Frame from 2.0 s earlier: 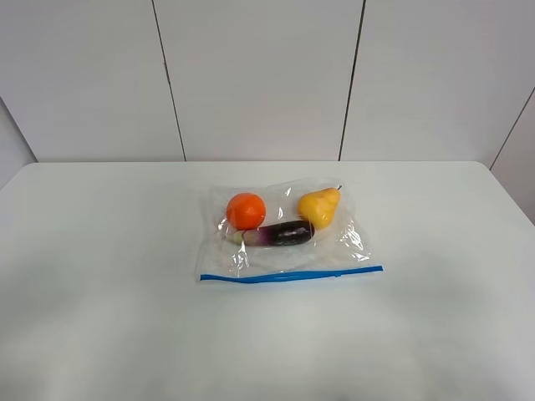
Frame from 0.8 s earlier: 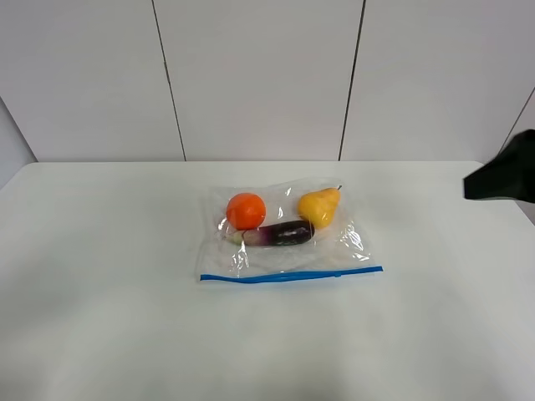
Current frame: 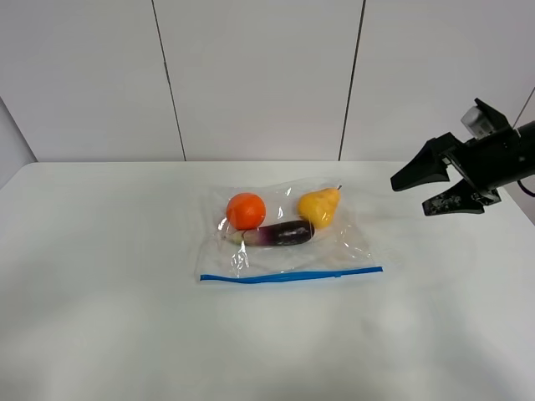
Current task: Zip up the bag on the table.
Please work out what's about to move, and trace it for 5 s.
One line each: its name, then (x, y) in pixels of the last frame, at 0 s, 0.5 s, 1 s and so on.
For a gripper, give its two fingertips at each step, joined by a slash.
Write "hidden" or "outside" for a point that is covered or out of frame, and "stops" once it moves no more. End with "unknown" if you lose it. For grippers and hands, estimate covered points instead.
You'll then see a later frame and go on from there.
right gripper: (392, 185)/(424, 210) (373, 220)/(399, 246) (369, 237)/(395, 261) (359, 244)/(386, 265) (359, 247)/(385, 268) (355, 251)/(378, 275) (349, 247)/(370, 274) (347, 248)/(367, 276) (340, 253)/(359, 277) (349, 266)/(357, 276) (352, 269)/(355, 274)

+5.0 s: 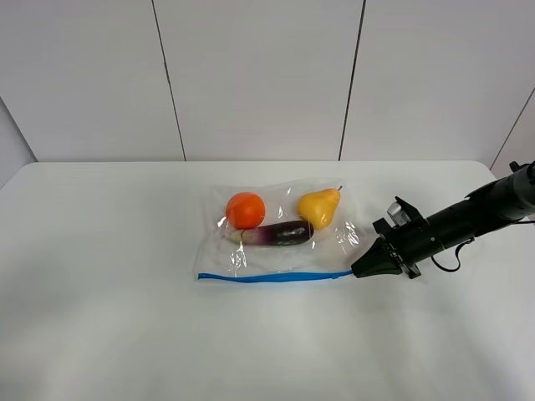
clear zip bag with blue zipper: (283, 231) (280, 220) (269, 204) stops
orange fruit: (245, 211) (243, 204) (248, 191) (248, 193) (248, 194) (248, 194) (248, 194) hidden hidden hidden hidden
purple eggplant: (273, 234) (272, 226) (262, 211) (255, 213) stops
yellow pear: (318, 207) (315, 202) (315, 205) (310, 218) stops
left gripper: outside outside outside outside outside (89, 113)/(121, 136) (199, 102)/(230, 139) (255, 184)/(264, 224) (268, 187)/(274, 224) (276, 189)/(281, 223) (283, 190)/(286, 218)
right gripper: (352, 269)/(355, 274) (347, 244)/(350, 249) (324, 210)/(326, 216) (305, 204)/(308, 211) (302, 198)/(305, 205) stops

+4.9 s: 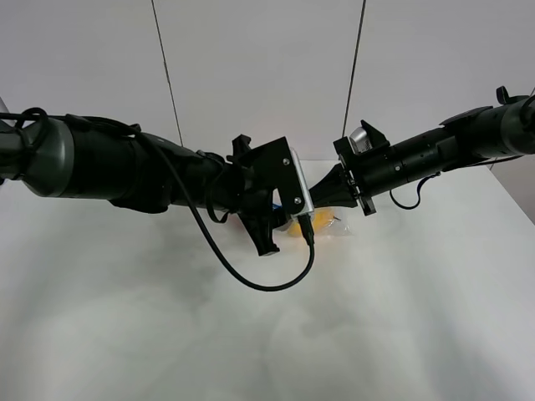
clear zip bag with blue zipper: (267, 205) (267, 205) (267, 205) (267, 205) (267, 206) (267, 205) (267, 204) (268, 201) (270, 196) stops
purple eggplant: (255, 214) (255, 214) (255, 214) (255, 214) hidden (256, 213) (256, 213) (256, 210) (259, 200) (256, 196) (259, 196)
yellow pear: (310, 221) (310, 221) (310, 221) (310, 220) (313, 216) (312, 217) (312, 218) (312, 215) (312, 205) (308, 205) (312, 201)
left gripper: (283, 188)/(286, 219) (283, 202)/(285, 213) (283, 207)/(284, 211) (283, 208)/(284, 211) (283, 218)/(283, 221) (283, 212)/(283, 215) (283, 210)/(284, 214) (275, 203)/(276, 207) (245, 184)/(246, 188) (211, 174)/(211, 177) (198, 175)/(199, 179)
right gripper: (302, 199)/(305, 206) (302, 199)/(305, 206) (302, 199)/(305, 206) (302, 199)/(305, 206) (302, 199)/(305, 206) (302, 199)/(305, 206) (302, 199)/(305, 206) (302, 195)/(305, 201) (303, 180)/(307, 187) (303, 177)/(306, 183) (303, 175)/(307, 182)

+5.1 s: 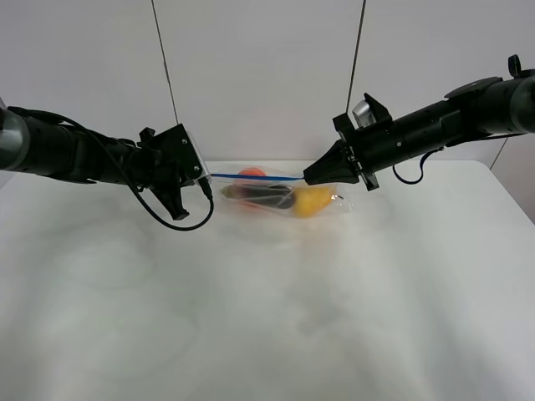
clear zip bag with blue zipper: (270, 191) (268, 192) (267, 193) (271, 196) (273, 197) (273, 197) (273, 197) (276, 199) (274, 208) (266, 231) (259, 249)
orange fruit: (252, 187) (248, 188) (246, 190) (250, 192) (251, 192) (252, 192) (252, 192) (253, 193) (252, 195) (247, 202) (242, 206)
purple eggplant: (259, 195) (256, 195) (254, 196) (258, 200) (259, 201) (259, 201) (259, 201) (262, 203) (261, 209) (256, 225) (252, 238)
yellow pear: (313, 200) (310, 201) (308, 203) (313, 208) (314, 209) (314, 210) (314, 210) (315, 213) (314, 218) (311, 227) (308, 233)
left gripper: (196, 175)/(196, 179) (184, 173)/(185, 176) (175, 172)/(176, 175) (156, 174)/(163, 181) (138, 166)/(145, 172) (112, 202)/(135, 201) (75, 209)/(112, 203) (53, 206)/(95, 198) (39, 207)/(75, 198) (17, 203)/(35, 193) outside
right gripper: (303, 175)/(307, 181) (303, 175)/(307, 181) (303, 175)/(307, 181) (308, 177)/(311, 184) (309, 177)/(313, 185) (309, 177)/(313, 185) (309, 177)/(313, 185) (310, 180)/(324, 193) (311, 179)/(341, 200) (318, 180)/(351, 198) (324, 180)/(358, 197)

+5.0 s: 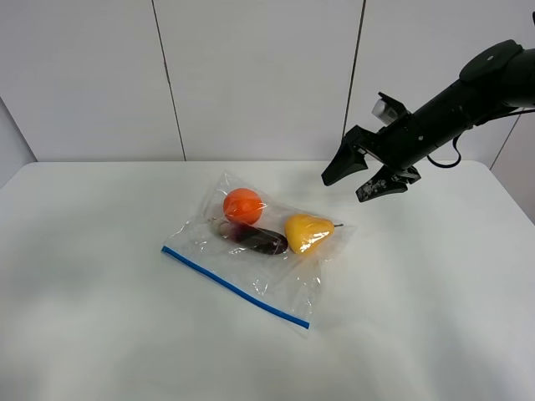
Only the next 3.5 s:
right gripper: (324, 180)/(358, 197) (336, 190)/(373, 202) (384, 202)/(428, 199) (411, 189)/(462, 183) (457, 260)/(524, 253) (502, 343)/(533, 343) outside outside

